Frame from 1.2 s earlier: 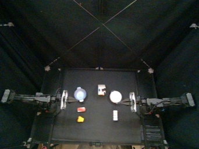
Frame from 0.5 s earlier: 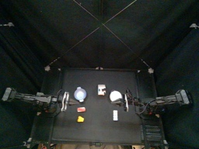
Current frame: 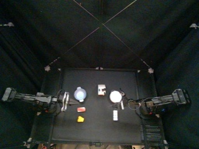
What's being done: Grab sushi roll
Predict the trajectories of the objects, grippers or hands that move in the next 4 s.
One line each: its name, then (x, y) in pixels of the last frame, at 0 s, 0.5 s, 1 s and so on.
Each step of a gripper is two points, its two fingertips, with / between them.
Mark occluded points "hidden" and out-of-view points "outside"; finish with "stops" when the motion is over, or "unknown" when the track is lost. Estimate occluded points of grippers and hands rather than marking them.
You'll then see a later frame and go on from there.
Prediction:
robot's right gripper: (110, 106)/(110, 106) (111, 103)/(111, 103) (118, 97)/(118, 97) (120, 107)/(120, 107) (117, 115)/(118, 115) (114, 117)/(120, 115) (112, 116)/(118, 114) stops

